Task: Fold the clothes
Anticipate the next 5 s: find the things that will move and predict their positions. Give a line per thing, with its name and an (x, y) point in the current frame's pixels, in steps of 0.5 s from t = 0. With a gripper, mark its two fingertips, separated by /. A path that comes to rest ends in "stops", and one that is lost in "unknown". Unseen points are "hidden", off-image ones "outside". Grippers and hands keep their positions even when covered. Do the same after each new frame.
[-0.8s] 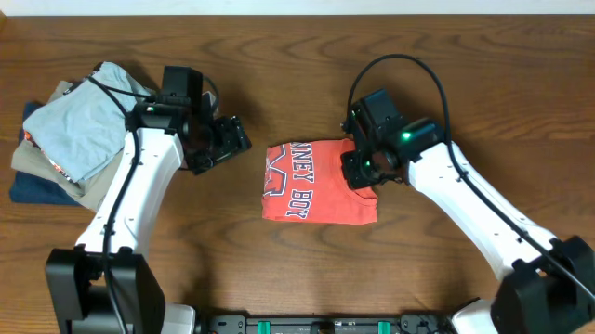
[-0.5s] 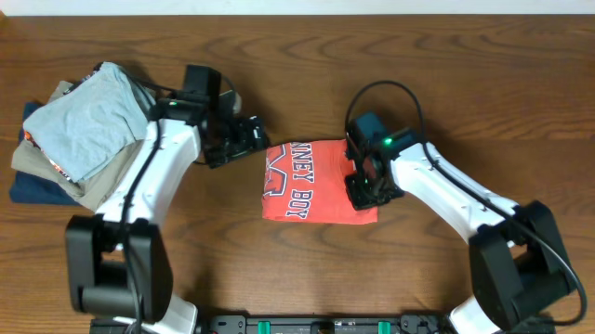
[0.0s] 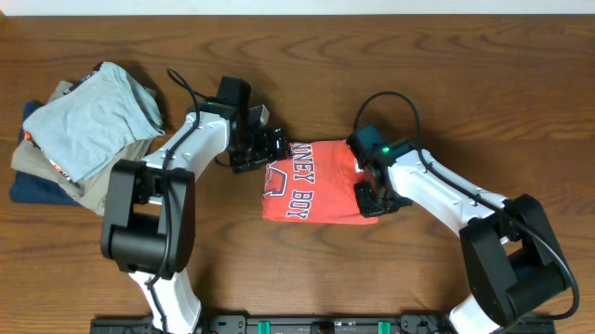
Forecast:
red printed t-shirt: (320, 182) (326, 186) (252, 133) (109, 100) (93, 125) stops
robot's left gripper: (262, 165)/(292, 156) (299, 168)/(300, 167) (213, 109)/(215, 108) (52, 104)/(54, 102) (23, 148)/(47, 107) (74, 92)/(108, 60) (197, 164)/(243, 157) (181, 176)/(230, 169) (136, 226)/(192, 222) (135, 256)/(190, 252) (137, 262)/(192, 257)
robot's right gripper: (376, 209)/(378, 209) (380, 211)/(380, 211) (407, 210)/(407, 210) (408, 209)/(408, 209) (408, 210)/(408, 210) (377, 200)/(411, 201) (393, 174)/(435, 185) (418, 165)/(464, 176) (427, 194)/(475, 198) (425, 222)/(472, 228) (427, 222)/(474, 228)

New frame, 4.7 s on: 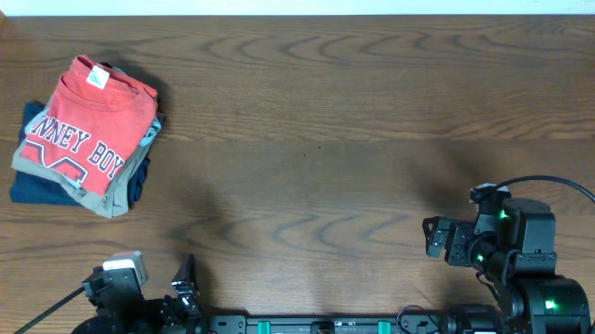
robot's left gripper: (137, 262)/(192, 257) (137, 262)/(192, 257) (137, 262)/(192, 257) (137, 262)/(192, 257) (137, 262)/(192, 257) (137, 262)/(192, 257) (132, 259)/(187, 252) (144, 216)/(192, 206) (155, 193)/(200, 185) (160, 192)/(205, 186) (163, 190)/(211, 188)
robot's right gripper: (425, 222)/(472, 228) (431, 208)/(481, 209) (427, 196)/(479, 188) (421, 189)/(473, 179) stops

